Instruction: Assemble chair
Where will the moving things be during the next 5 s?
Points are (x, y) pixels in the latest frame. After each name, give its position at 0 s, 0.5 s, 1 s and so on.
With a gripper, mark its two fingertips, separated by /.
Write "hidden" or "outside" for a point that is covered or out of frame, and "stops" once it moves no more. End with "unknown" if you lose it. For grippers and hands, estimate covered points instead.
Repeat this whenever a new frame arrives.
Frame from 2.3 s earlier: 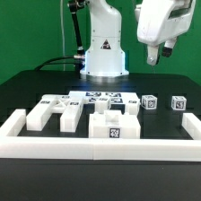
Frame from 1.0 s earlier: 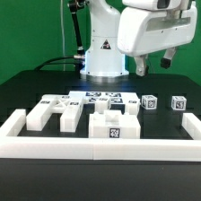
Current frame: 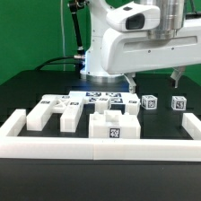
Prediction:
white chair seat: (114, 126) (114, 126) (114, 126) (114, 126) (114, 126) (113, 126) (113, 127) (139, 129) (160, 132) (167, 134) (167, 134)
gripper: (137, 93)/(168, 88) (122, 108)/(153, 104) (118, 112)/(149, 109) (115, 123)/(146, 120) (118, 128)/(146, 125) (130, 127)/(135, 127) (132, 127)/(133, 127) (156, 129)/(157, 129) (178, 135)/(180, 135) (186, 138)/(188, 138) (161, 130)/(189, 129)

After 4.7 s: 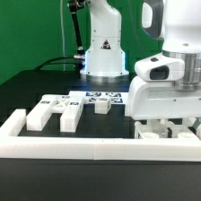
gripper: (174, 139)/(188, 138) (158, 117)/(190, 115) (137, 103)/(169, 101) (122, 104)/(151, 102) (113, 106)/(143, 106) (113, 105)/(143, 105) (116, 102)/(144, 101) (119, 103)/(147, 101) (118, 108)/(145, 107) (116, 111)/(143, 110) (123, 111)/(138, 110)

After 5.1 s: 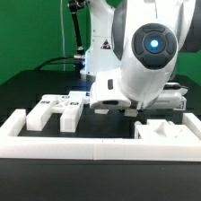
white chair leg: (132, 107) (136, 100) (141, 93) (140, 91) (141, 91) (144, 91) (151, 92) (158, 93) (168, 95) (178, 96) (180, 100)
gripper: (123, 111)/(138, 110) (125, 110)/(138, 110) (134, 98)/(148, 95) (132, 95)/(147, 93) (134, 85)/(150, 83) (134, 83)/(151, 82) (132, 82)/(149, 82) (149, 80)/(165, 81) (160, 82)/(175, 83) (172, 84)/(187, 85) (172, 85)/(186, 88)

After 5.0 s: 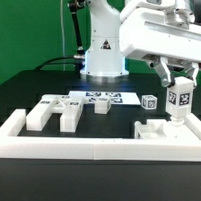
white chair leg: (180, 100) (186, 106) (187, 110) (187, 115) (186, 116) stops
gripper: (172, 85)/(186, 88) (179, 91)/(192, 93) (181, 96)/(194, 97) (180, 102)/(194, 103) (180, 103)/(194, 104) (173, 103)/(199, 106) (174, 91)/(199, 94) (176, 88)/outside (184, 93)/outside (174, 92)/outside (170, 95)/outside

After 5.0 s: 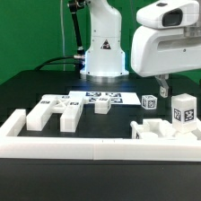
white chair seat: (165, 134) (165, 134) (165, 134) (166, 134) (167, 134) (168, 133) (173, 134) stops
white chair leg: (184, 116) (184, 116) (184, 116) (185, 116) (187, 116) (188, 116) (192, 117) (195, 117) stops
gripper: (170, 95)/outside (168, 104)/(199, 98) (167, 109)/(199, 103) (176, 108)/(190, 105) (176, 107)/(192, 106) (180, 106)/(198, 108) (188, 105)/outside (192, 105)/outside (186, 104)/outside (185, 106)/outside (187, 110)/outside

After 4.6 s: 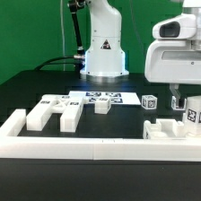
gripper: (185, 107)/outside (188, 111)/outside (188, 113)/outside (194, 112)/outside (190, 112)/outside (188, 111)/outside (189, 110)/outside (188, 110)/outside (181, 109)/outside (179, 111)/outside (185, 112)/outside

